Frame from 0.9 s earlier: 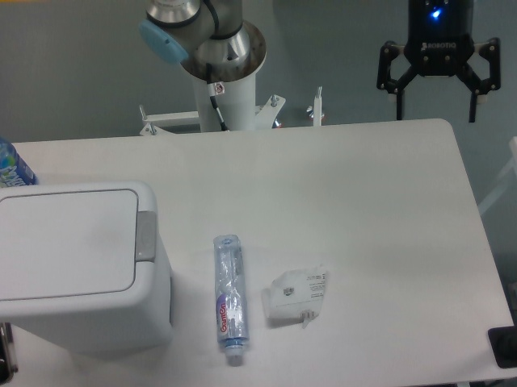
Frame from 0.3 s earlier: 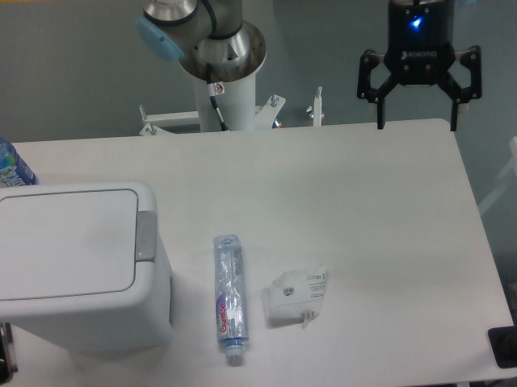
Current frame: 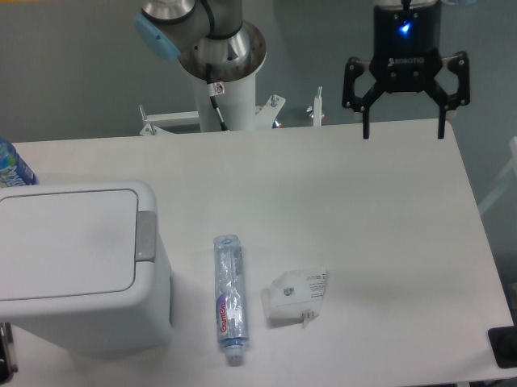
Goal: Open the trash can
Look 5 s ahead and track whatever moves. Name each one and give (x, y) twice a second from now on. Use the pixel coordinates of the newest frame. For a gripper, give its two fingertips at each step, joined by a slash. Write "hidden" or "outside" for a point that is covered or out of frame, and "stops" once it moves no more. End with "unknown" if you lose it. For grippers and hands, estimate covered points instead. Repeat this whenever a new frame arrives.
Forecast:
gripper: (437, 135)/(370, 136) (388, 173)/(320, 176) (280, 212)/(215, 212) (240, 234)/(177, 233) (223, 242)/(160, 241) (215, 244)/(154, 243) stops

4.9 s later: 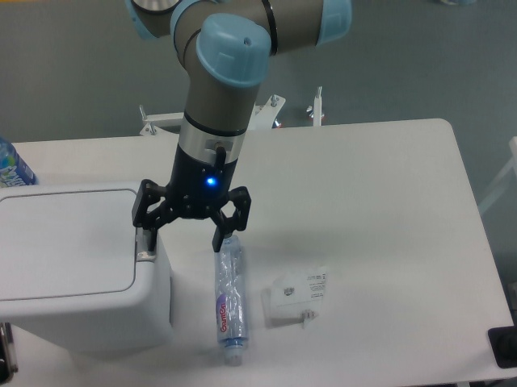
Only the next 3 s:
white trash can lid: (65, 243) (65, 243) (65, 243) (24, 239) (6, 238) stops
gripper: (214, 248)/(153, 247) (213, 248)/(153, 247) (212, 248)/(151, 247) (212, 250)/(152, 248) (212, 248)/(150, 246) (260, 243)/(190, 245) (394, 199)/(323, 210)

